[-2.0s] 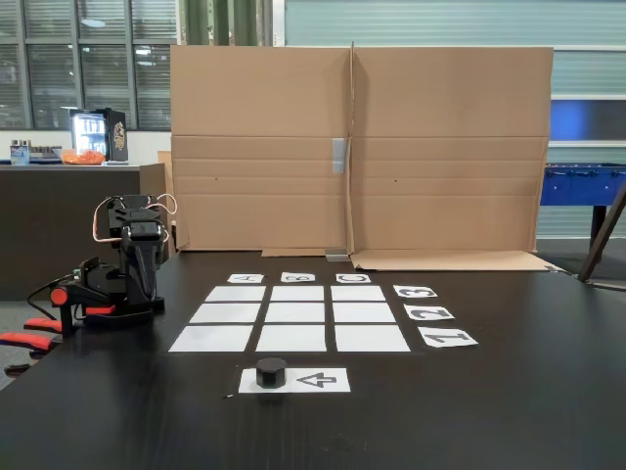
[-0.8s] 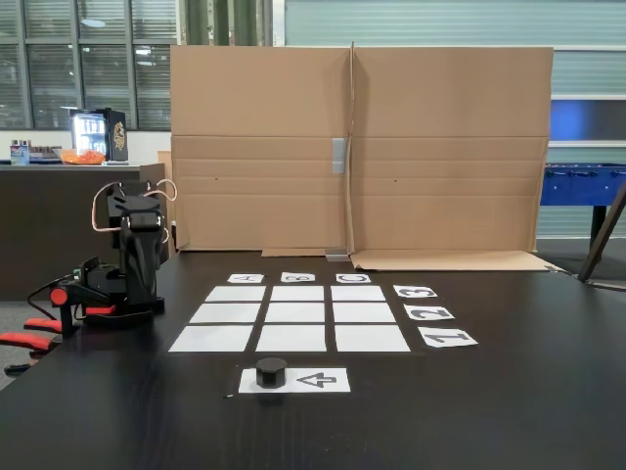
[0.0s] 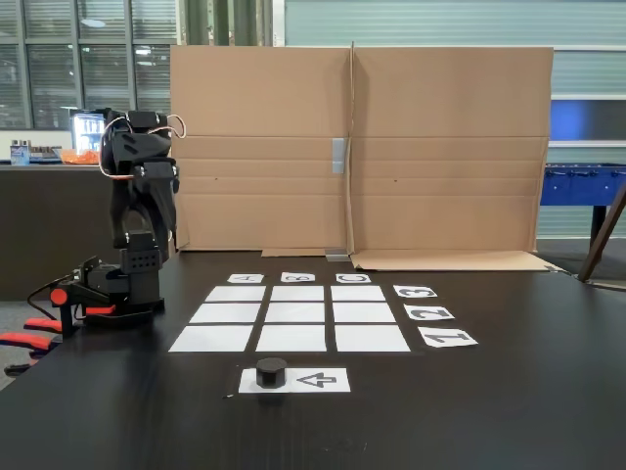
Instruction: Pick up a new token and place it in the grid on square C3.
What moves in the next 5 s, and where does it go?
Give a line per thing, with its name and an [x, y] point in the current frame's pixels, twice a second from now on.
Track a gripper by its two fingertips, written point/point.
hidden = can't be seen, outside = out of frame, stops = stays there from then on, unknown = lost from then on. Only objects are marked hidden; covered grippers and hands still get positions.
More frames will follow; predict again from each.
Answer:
gripper: [164, 256]/[171, 241] [182, 240]/[194, 215] [207, 253]/[224, 228] [234, 285]/[259, 269] [251, 305]/[285, 309] [254, 327]/[283, 345] [257, 341]/[287, 365] [258, 350]/[288, 376] [258, 356]/[286, 383] [259, 368]/[267, 374] [258, 367]/[266, 374]

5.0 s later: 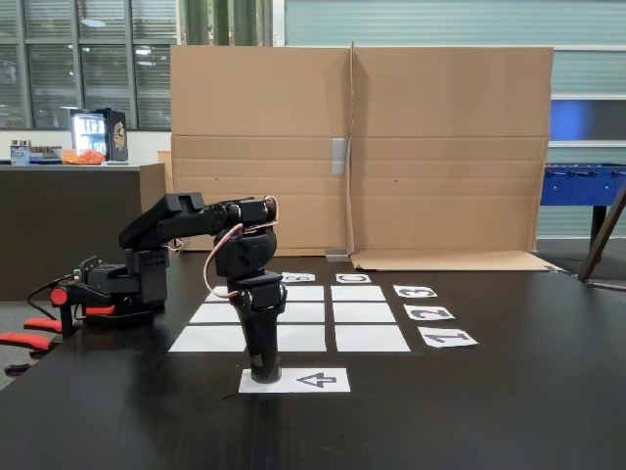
black octagonal token: [266, 369] [277, 334] [289, 287] [299, 260] [298, 251] [310, 255] [328, 259] [343, 264] [352, 269] [356, 272] [354, 290]
gripper: [258, 367]/[266, 374] [267, 338]/[278, 342] [279, 291]/[292, 292] [292, 262]/[308, 261] [288, 254]/[304, 253] [302, 254]/[318, 253] [321, 265]/[336, 263] [339, 267]/[354, 263] [346, 272]/[360, 267] [349, 274]/[367, 268] [347, 274]/[388, 261]

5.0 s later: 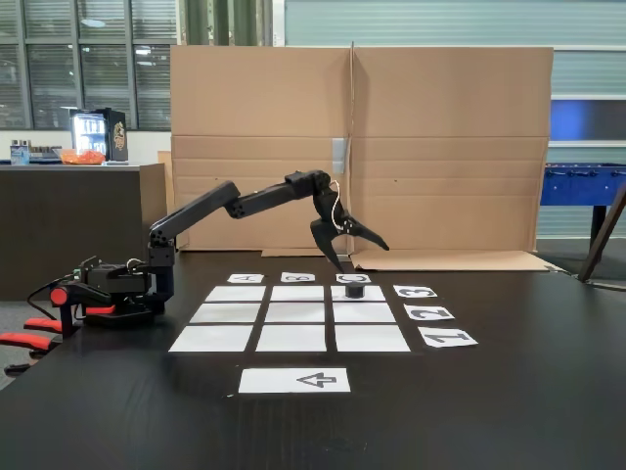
gripper: [347, 274]/[388, 261] [338, 245]/[382, 228] [315, 206]/[357, 178] [258, 201]/[276, 180] [185, 200]/[185, 200] [137, 223]/[137, 223] [133, 264]/[133, 264] [145, 287]/[145, 287] [147, 301]/[147, 301] stops

